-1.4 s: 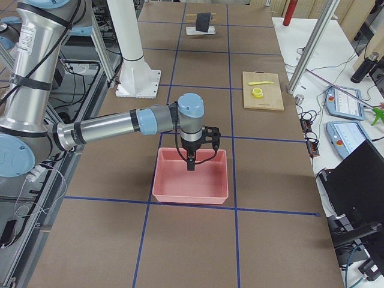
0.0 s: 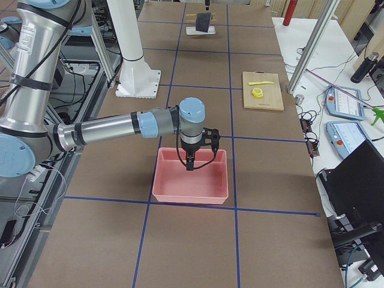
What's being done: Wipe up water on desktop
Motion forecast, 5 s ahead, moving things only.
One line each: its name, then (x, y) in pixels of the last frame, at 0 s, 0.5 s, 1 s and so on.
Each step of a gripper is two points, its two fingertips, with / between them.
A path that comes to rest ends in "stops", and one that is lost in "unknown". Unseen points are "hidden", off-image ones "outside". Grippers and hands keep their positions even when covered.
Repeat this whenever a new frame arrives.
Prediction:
dark grey cloth: (203, 22) (203, 22) (203, 22) (203, 22) (203, 22) (203, 22) (203, 22) (203, 23) (204, 23) (208, 23) (211, 31)
robot's left gripper: (208, 5)/(207, 10) (205, 8)/(204, 13) (205, 10)/(204, 14) (205, 11)/(205, 14) (205, 11)/(205, 14) (205, 12)/(205, 15) (206, 13)/(206, 15) (206, 15)/(205, 15) (205, 14)/(205, 14) (211, 14)/(211, 14) (215, 23)/(215, 23)
robot's right gripper: (191, 150)/(190, 168) (191, 149)/(191, 167) (191, 149)/(191, 167) (192, 149)/(191, 167) (192, 149)/(191, 167) (192, 149)/(191, 167) (192, 149)/(191, 167) (192, 149)/(191, 167) (192, 149)/(192, 166) (196, 142)/(197, 160) (202, 126)/(206, 143)

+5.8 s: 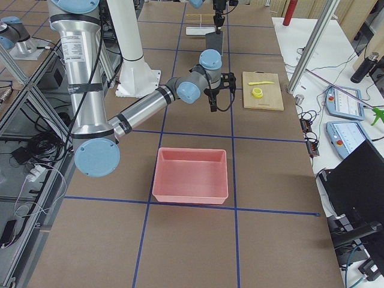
dark grey cloth: (214, 44) (216, 57) (216, 61) (215, 65) (212, 66) (208, 66) (204, 67) (202, 68) (201, 70) (197, 73) (194, 81)
robot's left gripper: (217, 40)/(217, 40) (218, 47)/(218, 47) (220, 54)/(220, 55) (219, 56)/(220, 56) (215, 57)/(215, 57) (209, 58)/(210, 58) (207, 58)/(207, 58) (206, 58)/(207, 58) (209, 51)/(214, 52) (212, 39)/(220, 39) (212, 29)/(219, 29)
robot's right gripper: (211, 85)/(212, 100) (207, 72)/(209, 86) (202, 66)/(204, 79) (199, 63)/(202, 75) (197, 61)/(201, 72) (197, 61)/(201, 71) (199, 63)/(201, 68) (199, 65)/(200, 66) (199, 66)/(199, 67) (194, 71)/(194, 72) (189, 74)/(189, 75)

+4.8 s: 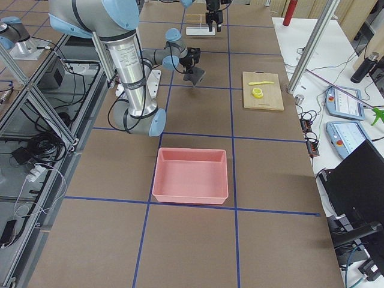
dark grey cloth: (194, 76) (192, 90) (191, 103) (190, 113) (191, 121) (189, 106) (189, 99) (191, 105) (194, 110) (194, 102) (194, 94)
robot's left gripper: (211, 33)/(219, 33) (214, 23)/(221, 23) (216, 20)/(223, 20) (220, 12)/(225, 14) (221, 3)/(224, 6) outside/(224, 3) outside/(224, 3) outside/(224, 2) stops
robot's right gripper: (192, 73)/(192, 73) (186, 81)/(185, 81) (186, 101)/(186, 102) (186, 123)/(186, 123) (188, 124)/(188, 125) (185, 103)/(185, 104) (189, 83)/(189, 84) (189, 88)/(189, 89) (190, 112)/(190, 112) (191, 127)/(191, 127) (190, 105)/(190, 106)

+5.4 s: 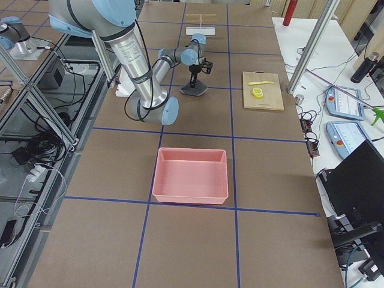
dark grey cloth: (194, 88) (195, 87) (197, 95) (199, 104) (198, 119) (192, 143) (187, 167) (187, 170) (188, 172) (189, 178) (189, 182)
robot's left gripper: outside outside outside outside outside outside outside outside outside outside outside/(208, 0)
robot's right gripper: (192, 88)/(192, 89) (193, 87)/(193, 88) (190, 106)/(190, 106) (192, 104)/(192, 104) (200, 119)/(200, 119) (194, 148)/(194, 149) (185, 166)/(185, 167) (183, 168)/(183, 168) (186, 167)/(186, 170) (189, 158)/(191, 175) (195, 156)/(197, 175)

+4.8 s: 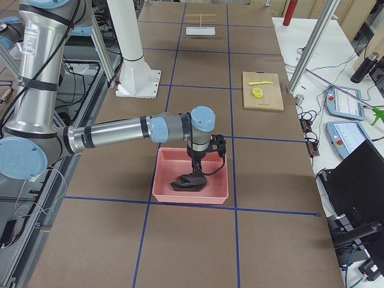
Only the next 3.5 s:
robot's right gripper: (193, 157)/(195, 175) (196, 157)/(198, 175) (196, 160)/(197, 179) (195, 165)/(196, 184) (196, 163)/(197, 183) (196, 159)/(196, 179) stops

